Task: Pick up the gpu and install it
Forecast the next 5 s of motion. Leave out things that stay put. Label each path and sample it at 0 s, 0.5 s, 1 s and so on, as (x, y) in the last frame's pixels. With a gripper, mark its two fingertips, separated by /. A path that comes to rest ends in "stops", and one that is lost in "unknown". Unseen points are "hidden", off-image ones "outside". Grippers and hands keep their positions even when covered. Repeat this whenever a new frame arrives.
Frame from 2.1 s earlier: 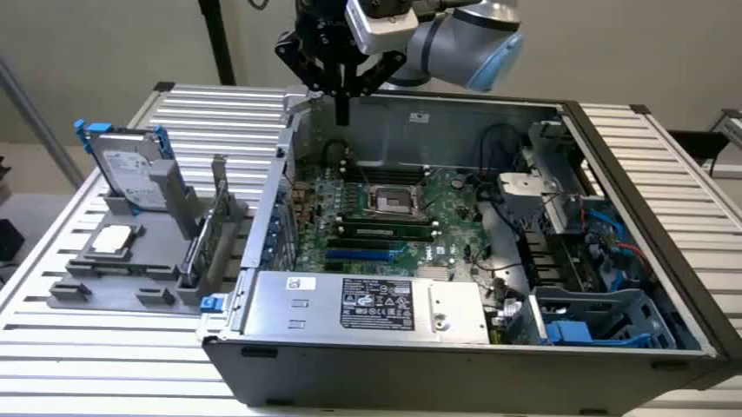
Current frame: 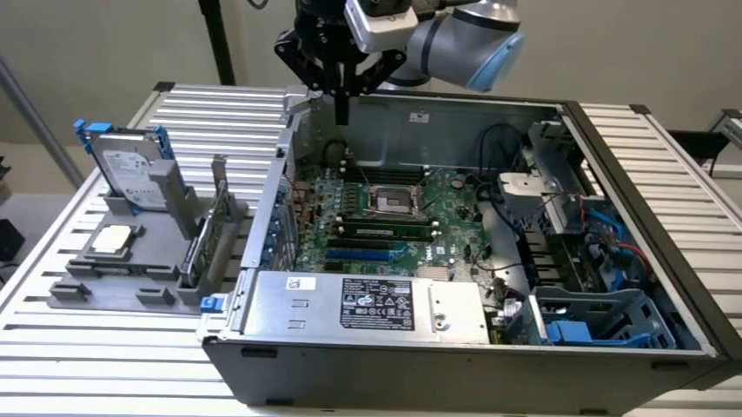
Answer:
gripper: (342, 121)/(341, 121) (328, 126)/(327, 126) (307, 131)/(306, 130) (286, 135)/(285, 135) (265, 140)/(264, 140) (244, 145)/(244, 145) (225, 150)/(224, 150) (205, 153)/(204, 153) (184, 153)/(183, 153) (176, 153)/(175, 153) (175, 153)/(175, 153)

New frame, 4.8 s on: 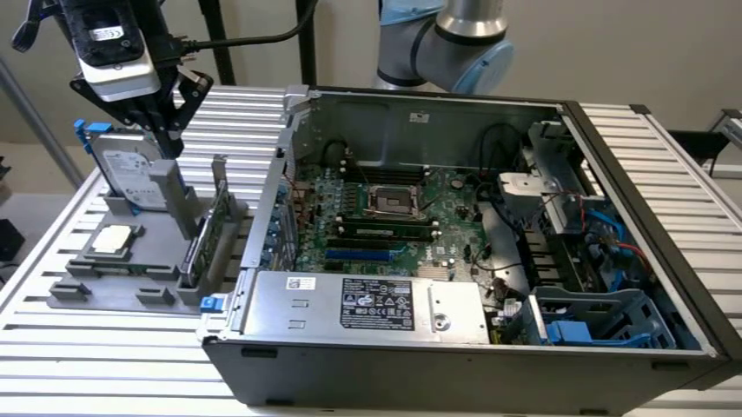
gripper: (175, 153)/(175, 153) (175, 153)/(175, 153) (175, 153)/(174, 153) (167, 153)/(166, 153) (173, 154)/(160, 153) (182, 155)/(153, 153) (191, 161)/(157, 158) (198, 167)/(164, 165) (199, 174)/(166, 172) (201, 182)/(168, 180) (202, 189)/(170, 187)

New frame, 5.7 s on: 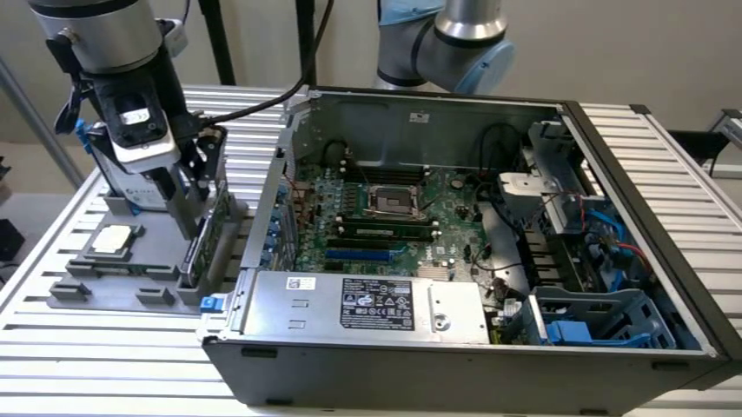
gripper: (204, 199)/(172, 197) (206, 205)/(174, 203) (208, 210)/(177, 208) (211, 215)/(180, 213) (213, 220)/(183, 218) (215, 225)/(186, 222) (215, 228)/(185, 225) stops

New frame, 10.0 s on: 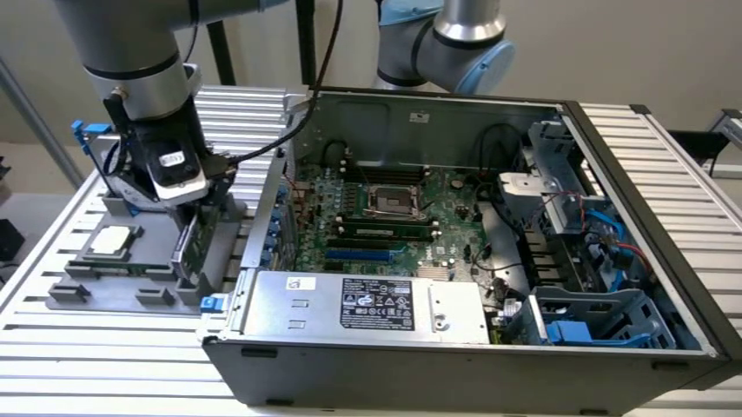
green graphics card: (201, 227) (194, 212) (189, 202) (185, 192) (191, 179) (196, 167) (204, 153) (219, 134) (234, 127) (253, 119) (279, 120)
gripper: (203, 218)/(190, 217) (198, 206)/(185, 205) (194, 193)/(180, 193) (190, 180)/(176, 179) (188, 165)/(173, 164) (195, 149)/(180, 148) (211, 133)/(195, 132) (228, 115)/(211, 114) (246, 99)/(228, 97) (267, 94)/(249, 93) (290, 95)/(273, 93)

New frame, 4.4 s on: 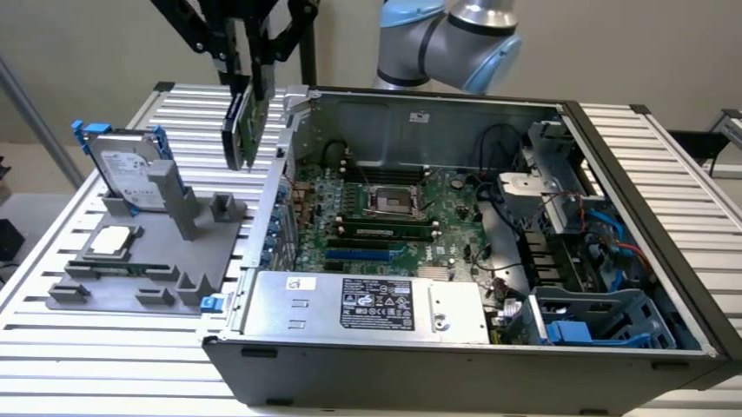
green graphics card: (248, 119) (275, 119) (297, 121) (319, 125) (344, 129) (368, 134) (393, 138) (412, 146) (431, 155) (442, 163) (443, 167)
gripper: (262, 95)/(245, 93) (285, 94)/(268, 93) (308, 95)/(291, 93) (332, 96)/(315, 95) (355, 100)/(338, 98) (378, 106)/(361, 105) (399, 115)/(383, 113) (420, 123)/(405, 122) (440, 132)/(425, 131) (449, 144)/(433, 143) (449, 145)/(434, 143)

